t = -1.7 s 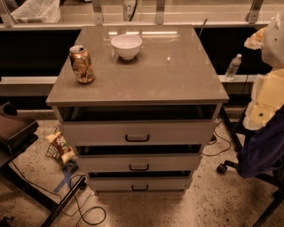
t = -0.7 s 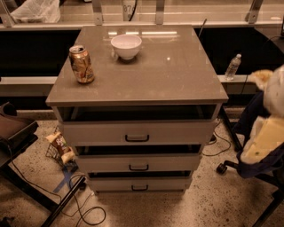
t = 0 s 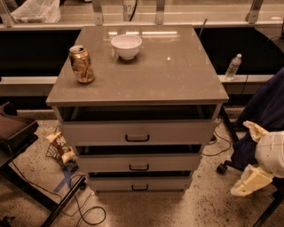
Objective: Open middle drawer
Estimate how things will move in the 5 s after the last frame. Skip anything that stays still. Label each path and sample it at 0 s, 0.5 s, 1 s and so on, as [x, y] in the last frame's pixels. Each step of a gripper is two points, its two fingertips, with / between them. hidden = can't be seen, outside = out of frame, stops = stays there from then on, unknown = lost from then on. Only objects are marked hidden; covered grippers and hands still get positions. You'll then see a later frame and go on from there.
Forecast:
robot gripper: [244, 123]/[232, 192] [242, 121]/[226, 185] [230, 133]/[215, 192] [215, 148]/[201, 204] [199, 155]/[189, 207] [193, 157]/[184, 207] [185, 154]/[177, 202] [178, 149]/[171, 194] [173, 145]/[166, 188] [167, 149]/[163, 176] [167, 152]/[164, 168]

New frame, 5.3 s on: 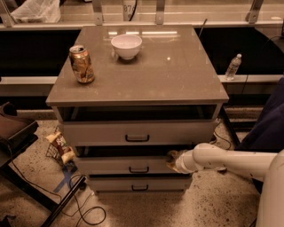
grey drawer with black handle: [138, 161] [138, 161] [138, 161] [138, 161] [138, 161] [138, 161] [138, 161] [138, 166] [138, 171] [138, 174] [138, 175]
robot gripper: [168, 154]/[167, 164] [168, 154]/[167, 164] [168, 154]/[167, 164] [168, 154]/[167, 167] [169, 153]/[166, 175] [173, 147]/[167, 185] [172, 149]/[166, 182] [174, 159]/[169, 182] [177, 170]/[173, 182] [176, 176]/[173, 187] [176, 178]/[174, 188]

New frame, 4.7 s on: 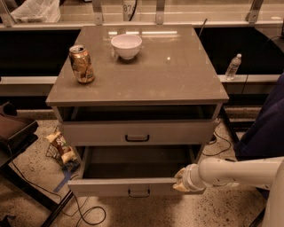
grey drawer with black handle: [138, 174] [138, 175] [138, 176] [138, 176] [138, 176] [138, 176] [138, 178] [138, 182] [138, 184] stops
robot gripper: [176, 176]/[173, 187] [176, 178]/[174, 189] [176, 179]/[174, 190] [178, 175]/[173, 195] [181, 168]/[173, 203] [184, 165]/[173, 211] [184, 176]/[173, 214] [182, 188]/[174, 212] [180, 195]/[176, 208] [179, 198]/[176, 209] [179, 198]/[176, 209]

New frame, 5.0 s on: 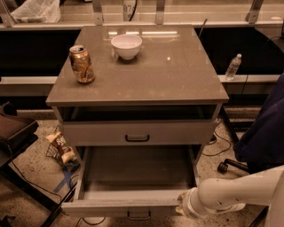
robot gripper: [179, 198]/[176, 209] [178, 197]/[174, 217] [180, 191]/[173, 222] [183, 181]/[173, 225] [189, 177]/[180, 222] [172, 164]/[168, 180] [167, 160]/[166, 166] [167, 161]/[166, 167] [165, 168]/[164, 173] [163, 177]/[163, 182] [162, 185]/[162, 191]

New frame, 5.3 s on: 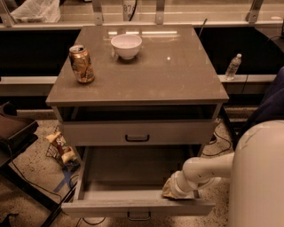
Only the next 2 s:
grey drawer with black handle: [138, 186] [138, 192] [138, 196] [138, 198] [138, 200]
robot gripper: [164, 190]/[163, 195] [167, 201]/[166, 206] [170, 211]/[170, 218] [171, 207]/[172, 221] [172, 189]/[176, 225]

